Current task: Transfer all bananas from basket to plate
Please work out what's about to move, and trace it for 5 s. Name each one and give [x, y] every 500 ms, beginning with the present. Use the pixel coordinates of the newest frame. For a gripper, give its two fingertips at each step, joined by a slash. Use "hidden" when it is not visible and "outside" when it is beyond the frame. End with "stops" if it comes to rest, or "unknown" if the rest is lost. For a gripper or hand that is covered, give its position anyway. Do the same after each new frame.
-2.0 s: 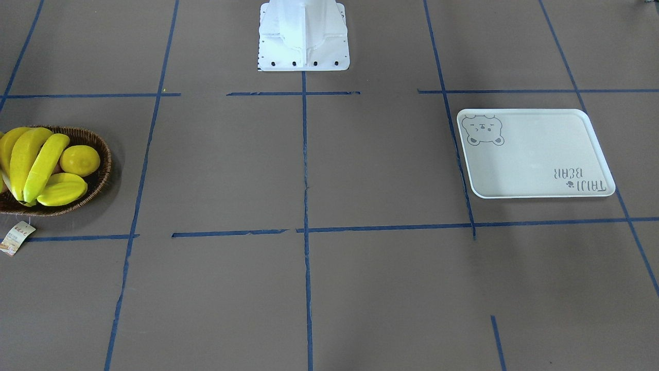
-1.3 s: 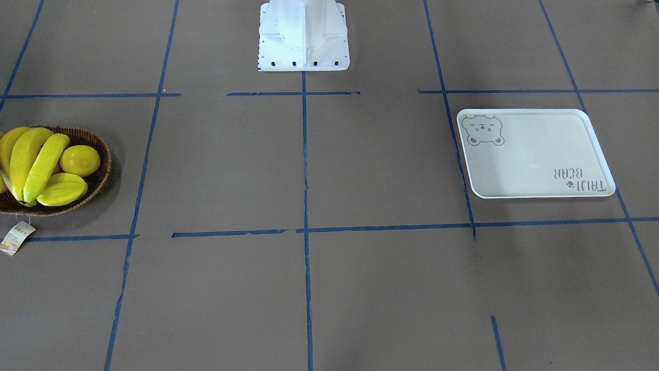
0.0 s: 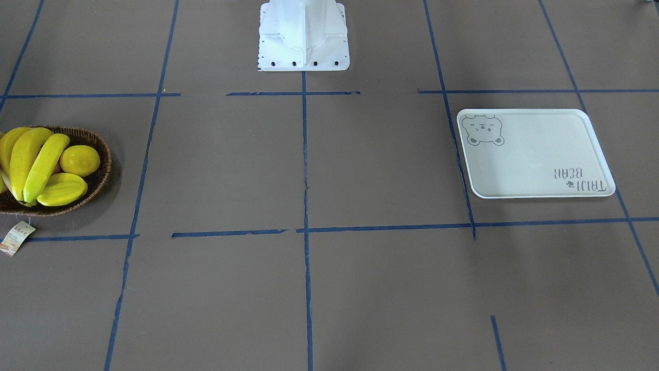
robot's left gripper: outside outside outside outside outside outside outside outside outside outside outside/[658, 130]
robot's right gripper: outside outside outside outside outside outside outside [2, 140]/outside [2, 145]/outside outside outside

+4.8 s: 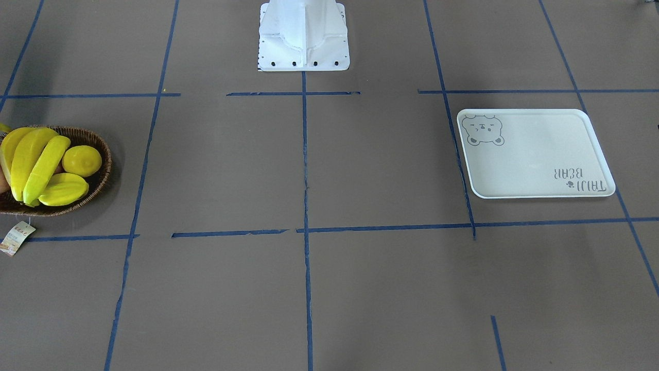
yellow banana: [1, 129] [5, 117] [80, 126] [166, 137] [235, 140] [269, 123] [304, 106] [315, 104] [321, 105] [324, 107] [327, 108]
robot's left gripper: outside outside/[658, 130] outside/[658, 130] outside/[644, 144] [610, 165]/[581, 158] [510, 167]/[483, 160] [403, 154]/[379, 149] [346, 129]/[320, 121] [330, 120]/[305, 112] [321, 117]/[303, 112] [317, 114]/[305, 110]
robot's right gripper: outside outside [44, 110]/[30, 121] [160, 131]/[143, 139] [257, 117]/[241, 124] [306, 92]/[290, 101] [318, 87]/[302, 96] [326, 87]/[310, 96] [328, 87]/[311, 96] [328, 87]/[312, 96] [332, 81]/[306, 96]

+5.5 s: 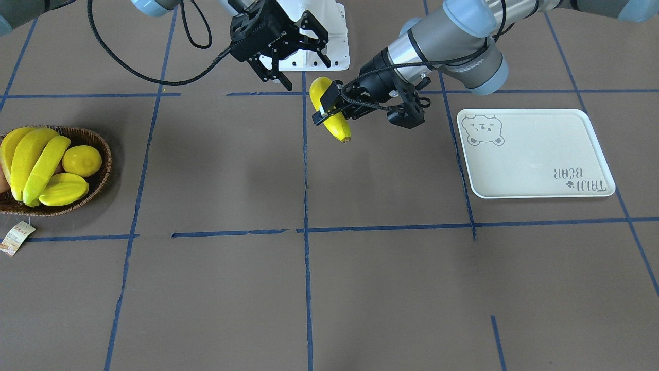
yellow banana: [329, 109] [405, 119] [480, 129] [545, 138] [565, 143] [574, 146] [580, 150] [580, 153] [580, 156] stops
robot's left gripper: [327, 123]/[315, 121] [394, 155]/[383, 155] [487, 156]/[474, 158] [548, 151]/[534, 155] [566, 156]/[553, 161] [579, 159]/[566, 165] [586, 159]/[567, 165] [595, 154]/[562, 165] [594, 136]/[559, 148] [578, 129]/[543, 139] [575, 129]/[540, 139]
robot's right gripper: [328, 66]/[293, 87] [300, 64]/[262, 81] [277, 77]/[238, 87] [270, 82]/[231, 91] [269, 82]/[230, 91] [270, 82]/[230, 91] [270, 81]/[230, 91] [263, 83]/[223, 93] [211, 99]/[169, 105] [145, 118]/[100, 121] [127, 135]/[78, 128]

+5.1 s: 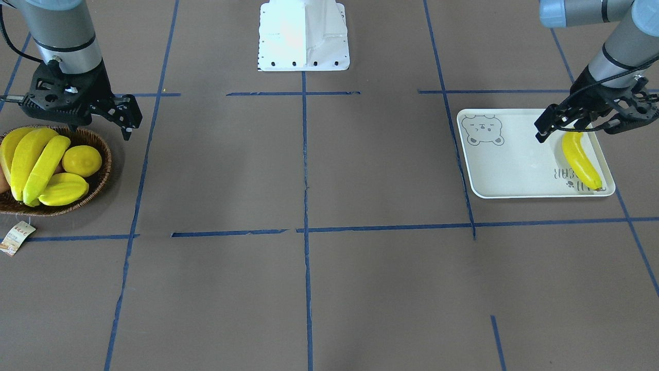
yellow banana: [45, 168] [45, 168] [45, 168] [45, 168] [45, 168] [45, 168] [45, 168] [44, 168] [44, 169] [34, 169] [17, 169]
robot's right gripper: [127, 137]/[79, 130] [106, 145]/[57, 135] [93, 156]/[45, 147] [87, 163]/[43, 154] [82, 165]/[41, 156] [74, 167]/[35, 158] [70, 168]/[33, 159] [68, 168]/[31, 159] [66, 168]/[32, 160] [55, 168]/[36, 163] [36, 167]/[16, 162]

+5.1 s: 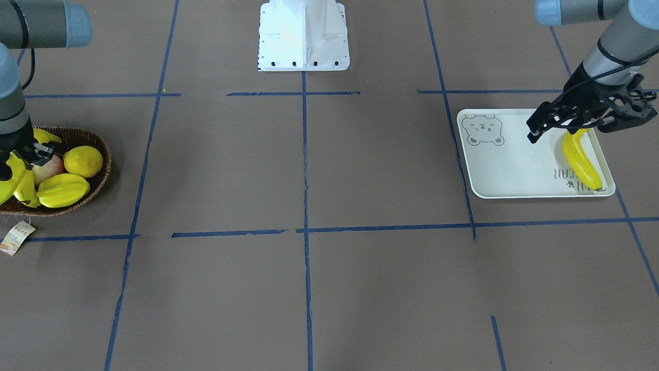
yellow banana: [14, 169] [30, 161] [61, 150] [131, 131] [209, 109] [287, 86] [299, 85] [307, 85] [315, 85] stops
robot's left gripper: [568, 131]/[531, 139] [566, 131]/[530, 138] [564, 132]/[528, 139] [542, 132]/[505, 136] [487, 131]/[454, 131] [438, 131]/[412, 127] [373, 105]/[343, 94] [348, 96]/[318, 82] [336, 90]/[305, 75] [331, 87]/[301, 73] [326, 89]/[300, 77]
robot's right gripper: [33, 165]/[12, 161] [32, 152]/[11, 148] [73, 146]/[52, 144] [151, 120]/[131, 123] [248, 91]/[233, 97] [296, 74]/[281, 82] [311, 76]/[297, 85] [313, 76]/[299, 84] [322, 68]/[307, 78] stops

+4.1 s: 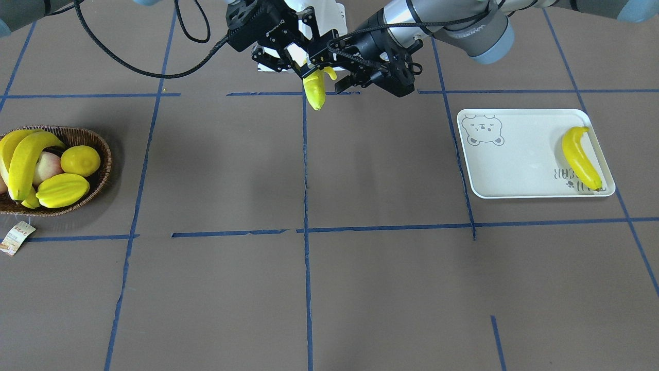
yellow banana: [316, 86] [317, 86] [317, 86] [320, 87] [325, 91] [330, 95] [371, 104] [433, 115] [496, 127] [533, 136] [548, 144]
robot's left gripper: [335, 89]/[304, 74] [329, 87]/[301, 73] [325, 90]/[300, 78] [317, 89]/[303, 82] [317, 89]/[304, 83] [324, 98]/[311, 92] [369, 131]/[357, 129] [443, 153]/[430, 154] [511, 145]/[498, 148] [542, 148]/[529, 153] [556, 156]/[543, 162]
robot's right gripper: [322, 68]/[307, 77] [323, 67]/[309, 76] [323, 66]/[309, 75] [323, 65]/[309, 75] [330, 54]/[300, 74] [330, 41]/[294, 67] [314, 39]/[279, 65] [296, 51]/[260, 74] [287, 59]/[251, 81] [282, 64]/[246, 84] [281, 64]/[245, 85]

